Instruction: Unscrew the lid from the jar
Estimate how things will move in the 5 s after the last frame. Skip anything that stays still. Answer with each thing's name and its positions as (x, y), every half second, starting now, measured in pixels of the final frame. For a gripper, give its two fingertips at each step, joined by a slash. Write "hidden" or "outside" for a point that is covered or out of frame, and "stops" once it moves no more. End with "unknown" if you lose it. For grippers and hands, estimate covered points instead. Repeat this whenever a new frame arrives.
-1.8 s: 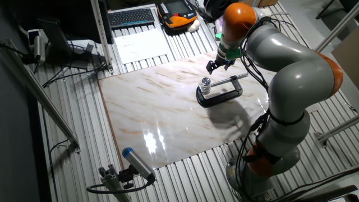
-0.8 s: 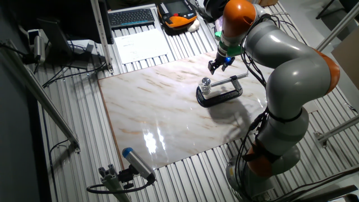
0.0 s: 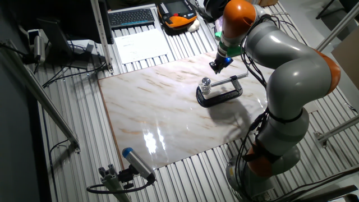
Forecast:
gripper: (216, 72)/(217, 72) (216, 72)/(216, 72) (214, 73)/(214, 73) (210, 73)/(210, 73) (208, 73)/(208, 73) (207, 74)/(207, 74) (206, 75)/(206, 75) (206, 75)/(206, 75) (206, 73)/(206, 73) stops

